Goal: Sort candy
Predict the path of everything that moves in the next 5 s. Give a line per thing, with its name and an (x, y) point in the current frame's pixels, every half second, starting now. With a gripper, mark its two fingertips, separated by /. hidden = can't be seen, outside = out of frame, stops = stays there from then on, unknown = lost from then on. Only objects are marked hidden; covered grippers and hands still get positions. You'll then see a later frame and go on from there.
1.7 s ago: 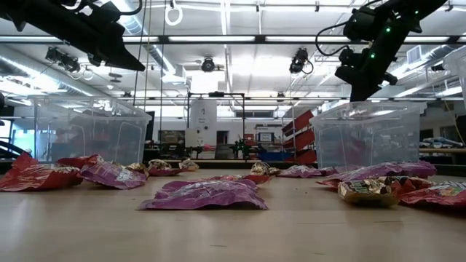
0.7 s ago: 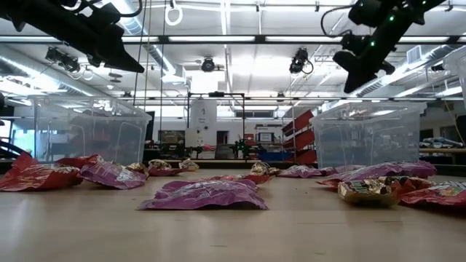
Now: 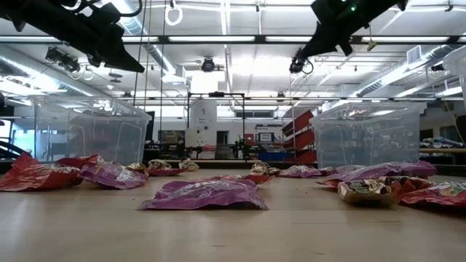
robot's right gripper: (300, 54)/(300, 54) (273, 33)/(274, 35) (231, 16)/(232, 17) (201, 43)/(202, 44) (175, 85)/(177, 85) (169, 130)/(170, 130) (170, 151)/(173, 149) (176, 160)/(179, 156) (178, 163)/(182, 158) (183, 168)/(186, 164) (180, 179)/(183, 175)

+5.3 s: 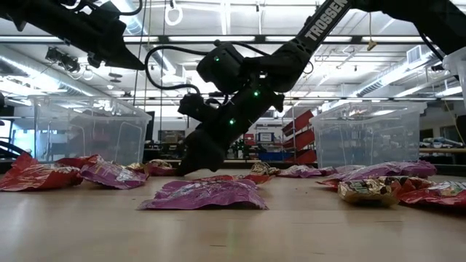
dark red candy packet: (165, 171) (180, 165) (199, 163) (200, 172) (201, 172) (202, 171) (207, 159) (218, 130) (236, 101) (283, 79) (327, 86)
robot's right gripper: (181, 179)/(182, 178) (194, 152)/(194, 152) (211, 109)/(211, 109) (200, 147)/(201, 146) (203, 174)/(207, 170) (209, 175)/(210, 174) (207, 164)/(207, 164) (207, 134)/(207, 134) (239, 93)/(239, 93) (280, 69)/(280, 69) (331, 84)/(331, 84)

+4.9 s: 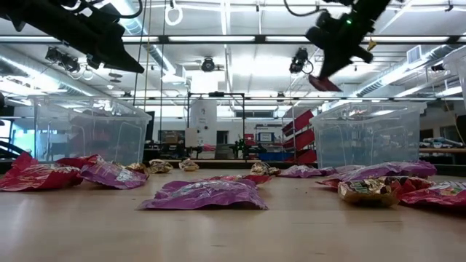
dark red candy packet: (324, 84) (341, 95) (358, 106) (376, 117) (383, 118) (388, 122) (388, 138) (388, 153) hidden hidden hidden
robot's right gripper: (322, 80)/(322, 80) (365, 107)/(365, 107) (369, 111)/(370, 111) (369, 111)/(370, 111) (376, 113)/(376, 113) (380, 114)/(380, 114) (379, 114)/(379, 114) (378, 114)/(380, 114) (359, 99)/(362, 99) (296, 66)/(297, 67) (287, 117)/(287, 117)

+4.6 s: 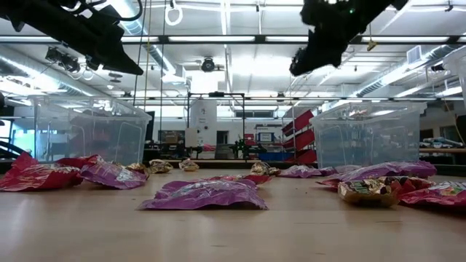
purple candy packet: (299, 172) (299, 172) (299, 172) (298, 172) (296, 172) (292, 167) (289, 140) (290, 88) (308, 65) (351, 83) (366, 101)
robot's right gripper: (293, 75)/(293, 76) (289, 127)/(290, 126) (297, 158)/(296, 154) (304, 174)/(301, 168) (303, 179)/(302, 176) (298, 174)/(298, 174) (283, 143)/(283, 143) (275, 81)/(275, 81) (317, 60)/(317, 60) (349, 81)/(349, 81) (363, 99)/(363, 99)

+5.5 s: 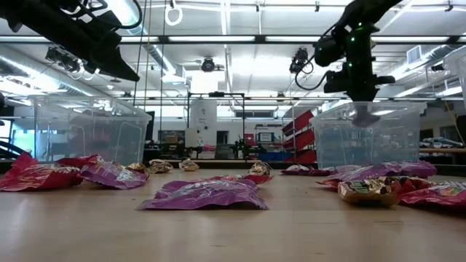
purple candy packet: (366, 120) (365, 131) (370, 139) (375, 148) (378, 153) hidden hidden hidden hidden hidden hidden
robot's right gripper: (362, 117)/(362, 117) (361, 128)/(361, 128) (360, 129)/(361, 128) (360, 129)/(361, 128) (361, 128)/(363, 128) (334, 95)/(336, 95) (295, 84)/(296, 84) (284, 116)/(285, 116) (288, 143)/(287, 141) (295, 151)/(295, 148) (289, 168)/(288, 164)

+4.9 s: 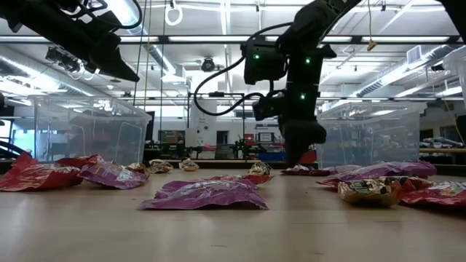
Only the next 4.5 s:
maroon candy packet: (297, 170) (297, 170) (296, 170) (291, 167) (289, 170) (289, 170) (289, 169) (287, 169) (287, 164) (283, 130)
robot's right gripper: (291, 166)/(289, 162) (295, 175)/(296, 170) (292, 175)/(293, 174) (288, 169)/(288, 169) (279, 137)/(279, 137) (273, 147)/(275, 145) (278, 165)/(281, 158) (283, 176)/(287, 172) (285, 173)/(285, 172) (276, 128)/(276, 128)

